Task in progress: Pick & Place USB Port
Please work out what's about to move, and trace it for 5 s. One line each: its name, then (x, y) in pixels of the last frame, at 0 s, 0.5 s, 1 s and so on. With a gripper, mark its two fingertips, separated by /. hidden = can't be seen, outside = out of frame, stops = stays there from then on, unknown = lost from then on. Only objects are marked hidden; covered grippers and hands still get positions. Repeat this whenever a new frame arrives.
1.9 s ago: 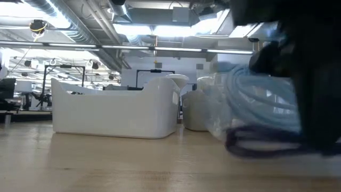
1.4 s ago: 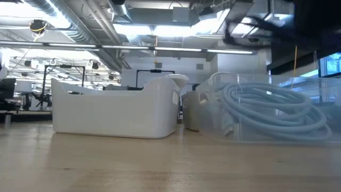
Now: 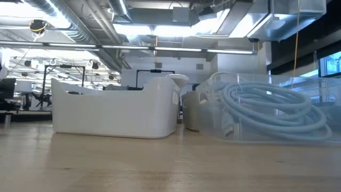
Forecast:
purple coiled cable: hidden hidden hidden (135, 50) (129, 78) (132, 92) hidden hidden hidden hidden hidden
robot's left gripper: outside outside outside (142, 40)/(142, 40) (126, 83)/(126, 83) (126, 98)/(126, 98) (125, 107)/(125, 107) (127, 107)/(122, 107) outside outside outside

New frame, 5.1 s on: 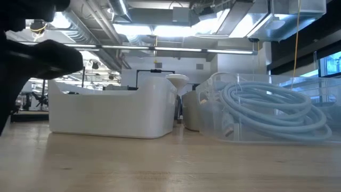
black bundled cable: hidden (1, 142) (91, 114) (112, 91) (133, 68) (149, 50) (147, 70) hidden hidden hidden hidden
white plastic bin: (112, 109) (112, 109) (113, 109) (116, 109) (118, 109) stops
robot's left gripper: outside outside (90, 120)/(90, 120) (114, 0)/outside (153, 36)/(153, 36) (152, 51)/(151, 51) (148, 71)/(148, 71) (146, 100)/(146, 100) (142, 115)/(142, 115) (147, 109)/(146, 108) (175, 66)/(178, 61)
robot's right gripper: outside outside (269, 4)/(269, 4) (276, 31)/(276, 31) (274, 48)/(274, 48) (261, 59)/(261, 60) (259, 61)/(258, 62) stops

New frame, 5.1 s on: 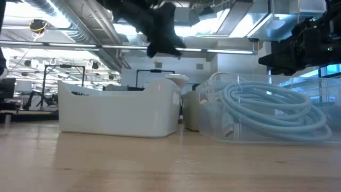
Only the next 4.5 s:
robot's left gripper: (180, 55)/(184, 49) outside outside (95, 27)/(88, 21) (92, 45)/(86, 41) stops

